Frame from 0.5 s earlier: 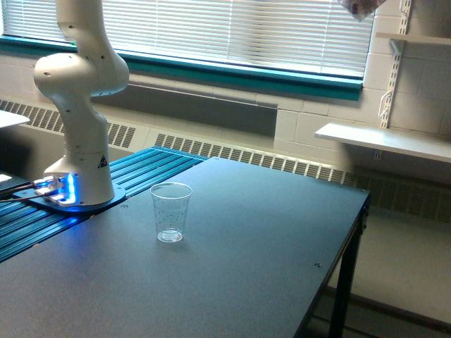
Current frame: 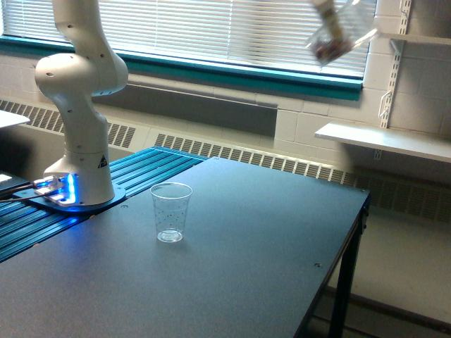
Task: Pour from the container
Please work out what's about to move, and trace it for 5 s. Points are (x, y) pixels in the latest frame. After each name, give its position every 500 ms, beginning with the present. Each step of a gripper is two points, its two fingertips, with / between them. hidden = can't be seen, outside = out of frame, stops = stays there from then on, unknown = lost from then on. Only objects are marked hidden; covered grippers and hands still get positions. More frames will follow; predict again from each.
clear plastic container: (341, 33) (289, 69) (238, 105) (202, 123) (192, 117) (181, 110) (173, 109) (168, 110) (165, 114) (159, 125) (161, 131)
pile of wrapped candies: (331, 50) (279, 83) (227, 116) (191, 132) (180, 123) (170, 115) (164, 113) (159, 113) (156, 116) (154, 128) (159, 142)
gripper: (339, 38)/(340, 39) (281, 67)/(281, 67) (235, 108)/(235, 108) (197, 131)/(198, 130) (190, 119)/(191, 118) (178, 116)/(179, 115) (169, 113)/(171, 112) (164, 114)/(166, 113) (159, 117)/(161, 115) (152, 125)/(154, 124) (151, 131)/(154, 129)

